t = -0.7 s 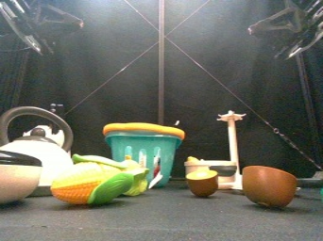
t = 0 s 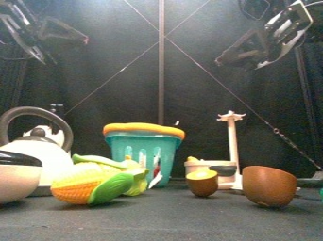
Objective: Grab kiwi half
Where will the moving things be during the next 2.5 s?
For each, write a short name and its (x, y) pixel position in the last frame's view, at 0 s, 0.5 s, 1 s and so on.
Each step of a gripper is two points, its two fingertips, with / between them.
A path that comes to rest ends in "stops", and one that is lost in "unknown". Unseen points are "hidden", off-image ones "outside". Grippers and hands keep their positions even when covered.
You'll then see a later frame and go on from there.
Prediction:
brown toy kiwi half with yellow flesh: (202, 183) (202, 183) (202, 183) (202, 183) (201, 184) (198, 156)
left gripper: (87, 41)/(87, 39) (90, 55)/(91, 52) (93, 64)/(94, 61) (93, 64)/(94, 62) (93, 64)/(94, 62) (92, 58)/(93, 55)
right gripper: (219, 63)/(217, 61) (217, 105)/(213, 103) (209, 151)/(205, 149) (206, 176)/(198, 171) (208, 192)/(195, 179) (203, 158)/(190, 148)

